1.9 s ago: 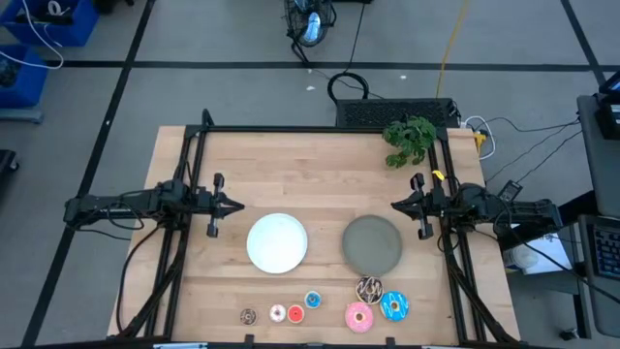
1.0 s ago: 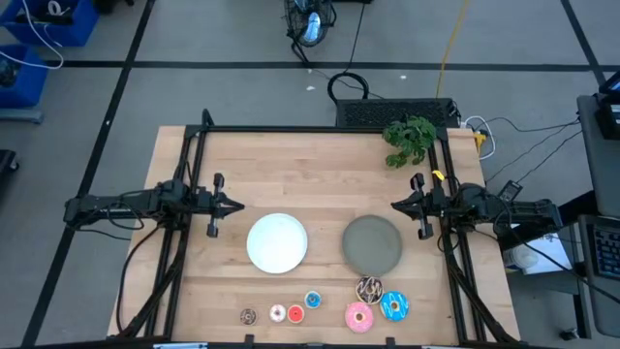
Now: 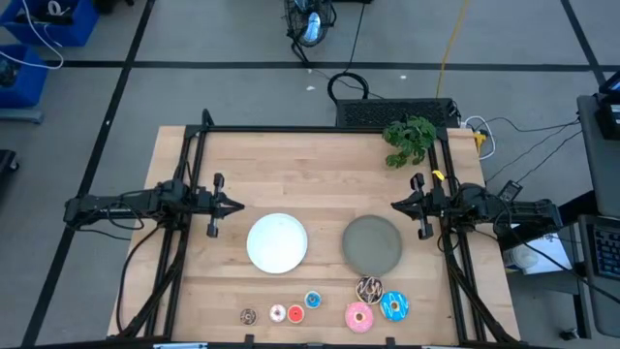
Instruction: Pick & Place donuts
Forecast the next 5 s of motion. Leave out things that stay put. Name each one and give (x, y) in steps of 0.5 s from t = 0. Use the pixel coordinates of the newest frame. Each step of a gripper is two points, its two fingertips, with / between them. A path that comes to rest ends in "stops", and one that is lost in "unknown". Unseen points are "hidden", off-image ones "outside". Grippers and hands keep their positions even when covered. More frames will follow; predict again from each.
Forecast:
robot's left gripper: (246, 206)/(246, 208) (246, 206)/(246, 208) (246, 206)/(246, 208) (246, 206)/(246, 208) (241, 197)/(241, 198) (252, 207)/(252, 208) (258, 257)/(258, 257) (259, 311)/(259, 311) (256, 310)/(257, 322) (248, 297)/(251, 321) (249, 303)/(251, 328)

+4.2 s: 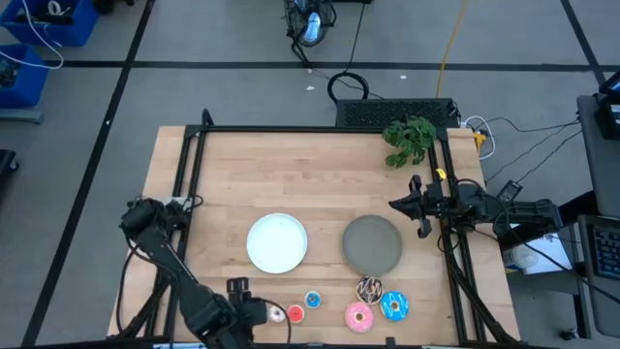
robot's left gripper: (254, 305)/(254, 325) (248, 301)/(251, 326) (249, 303)/(252, 328) (251, 305)/(252, 330) (250, 306)/(251, 330) (250, 306)/(251, 330) (249, 304)/(250, 329) (249, 307)/(250, 329) (251, 310)/(252, 322) (253, 303)/(254, 318) (257, 290)/(258, 305)

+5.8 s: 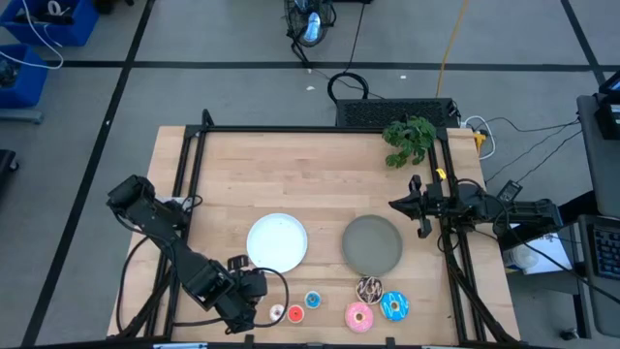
robot's left gripper: (258, 289)/(259, 304) (259, 288)/(260, 303) (261, 270)/(263, 284) (270, 247)/(271, 261) (266, 218)/(269, 231) (270, 209)/(272, 222) (270, 209)/(272, 222) (271, 208)/(273, 220) (272, 216)/(274, 228) (276, 214)/(279, 225) (275, 220)/(278, 232)

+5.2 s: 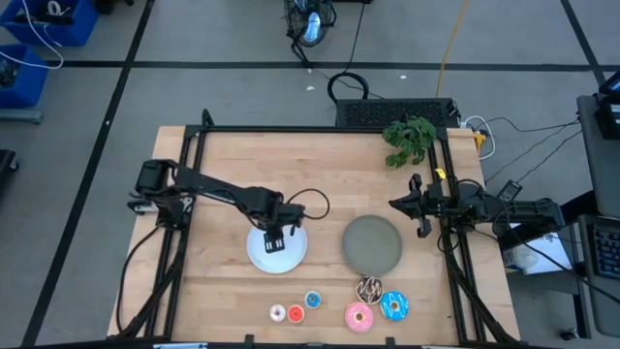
robot's left gripper: (275, 222)/(277, 234) (278, 223)/(280, 235) (278, 224)/(279, 235) (279, 226)/(279, 237) (279, 222)/(279, 238) (278, 221)/(278, 238) (286, 217)/(287, 235) (280, 222)/(280, 230) (281, 226)/(281, 226) (281, 224)/(281, 226) (271, 237)/(271, 237)

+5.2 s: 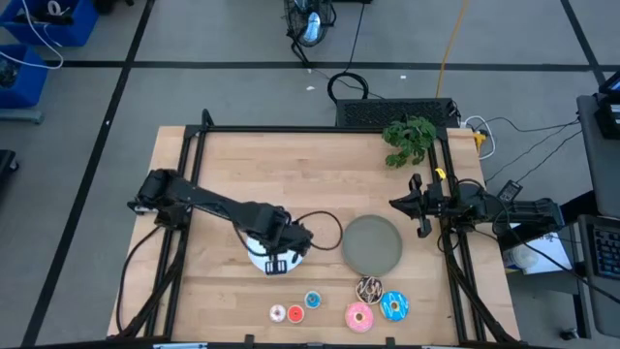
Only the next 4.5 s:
robot's left gripper: (281, 246)/(281, 246) (283, 259)/(283, 259) (285, 278)/(285, 278) (288, 287)/(288, 287) (296, 295)/(295, 298) (300, 300)/(300, 300) (295, 309)/(295, 309) (280, 314)/(279, 316) (281, 305)/(279, 324) (282, 303)/(279, 326)

